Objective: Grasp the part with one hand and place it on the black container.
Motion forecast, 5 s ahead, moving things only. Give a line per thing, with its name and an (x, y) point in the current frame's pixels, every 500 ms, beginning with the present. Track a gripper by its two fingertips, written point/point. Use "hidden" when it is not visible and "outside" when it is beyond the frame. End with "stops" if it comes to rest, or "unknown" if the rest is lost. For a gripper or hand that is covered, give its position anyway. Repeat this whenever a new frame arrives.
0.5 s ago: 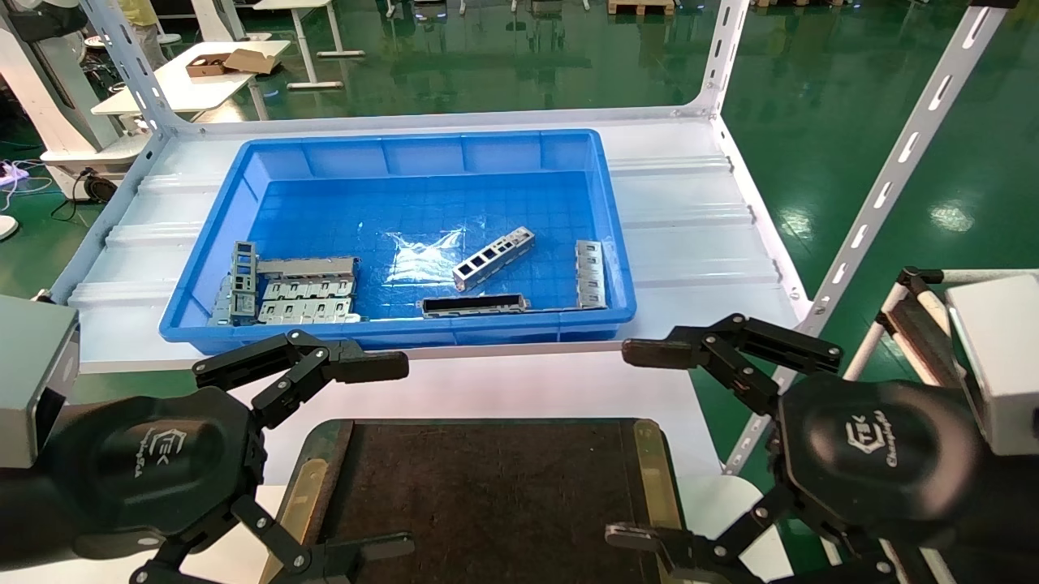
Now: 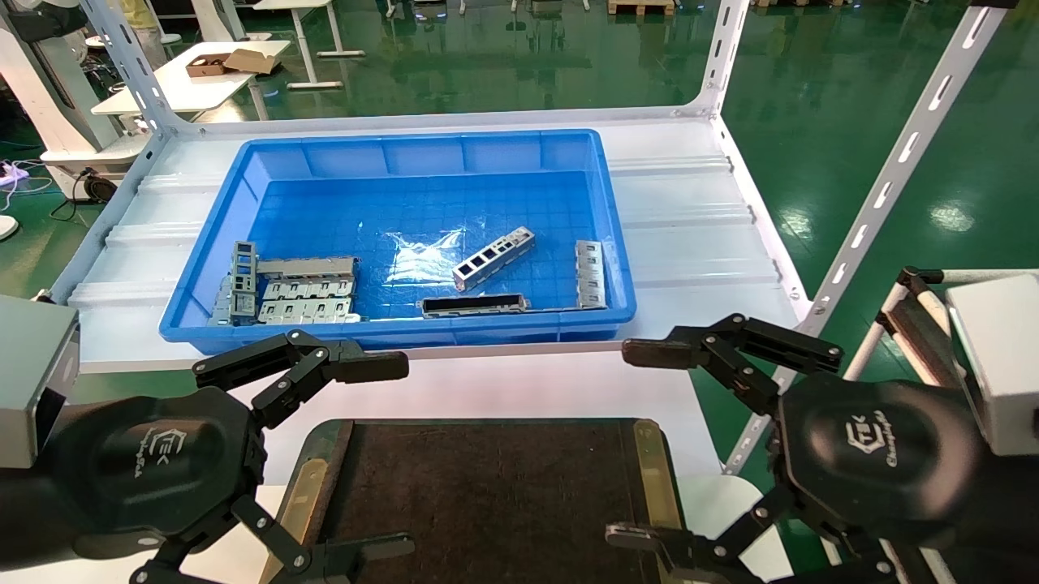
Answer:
perforated silver metal part: (494, 258) (494, 258) (494, 258) (494, 258) (494, 258) (494, 258) (494, 258) (496, 259) (508, 263) (515, 244) (531, 181)
robot's left gripper: (386, 531)/(386, 385) (398, 517)/(394, 375) (466, 387)/(442, 286) (527, 278)/(491, 216) (547, 260)/(507, 214) (529, 273)/(489, 232) (523, 280)/(483, 243) (520, 280)/(488, 252) (517, 268)/(501, 255) (515, 248)/(506, 242) (529, 177)/(518, 171)
robot's right gripper: (623, 536)/(623, 351) (623, 536)/(623, 351) (623, 536)/(623, 351) (623, 536)/(623, 351) (623, 536)/(623, 351) (623, 536)/(623, 351) (620, 531)/(620, 353) (604, 503)/(606, 371) (590, 461)/(592, 402) (587, 437)/(588, 423) (587, 435)/(588, 426)

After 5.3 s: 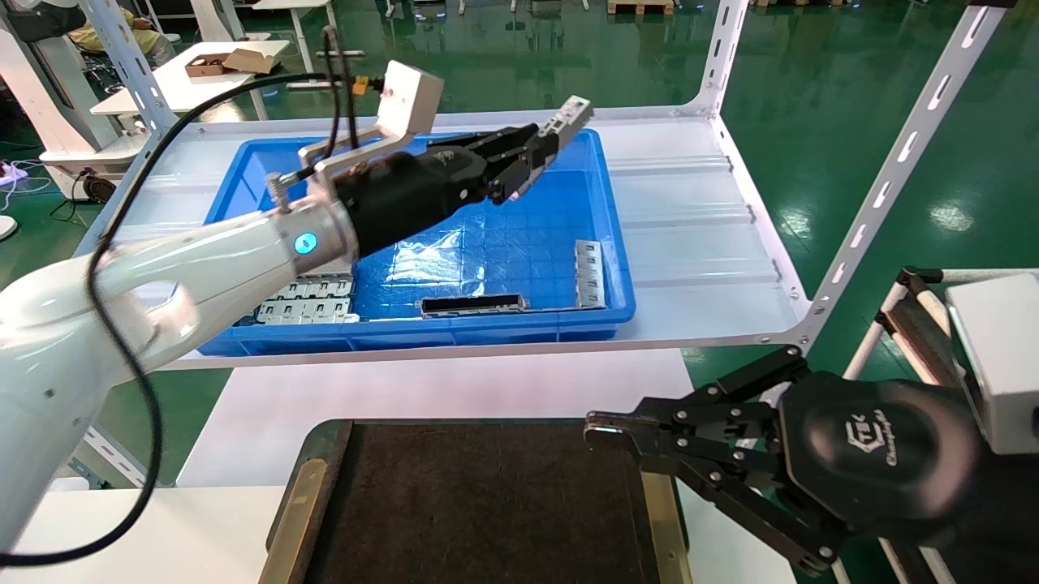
perforated silver metal part: (547, 149) (560, 263) (537, 433) (518, 453) (503, 470) (500, 473) (497, 466) (489, 469) (488, 472) stops
robot's left gripper: (547, 158)/(537, 151) (545, 260)/(536, 250) (520, 411)/(511, 401) (498, 452)/(487, 447) (501, 464)/(489, 463) (503, 467)/(492, 466) (493, 461)/(483, 461) (488, 463)/(477, 464) (486, 470)/(476, 470) (495, 462)/(481, 462) (511, 441)/(483, 438)
robot's right gripper: (587, 435)/(588, 426) (587, 435)/(588, 426) (587, 435)/(588, 426) (587, 435)/(588, 426) (587, 435)/(587, 426) (587, 435)/(587, 426) (587, 435)/(587, 426) (587, 435)/(587, 426) (587, 435)/(587, 426) (587, 441)/(588, 420) (592, 473)/(595, 392)

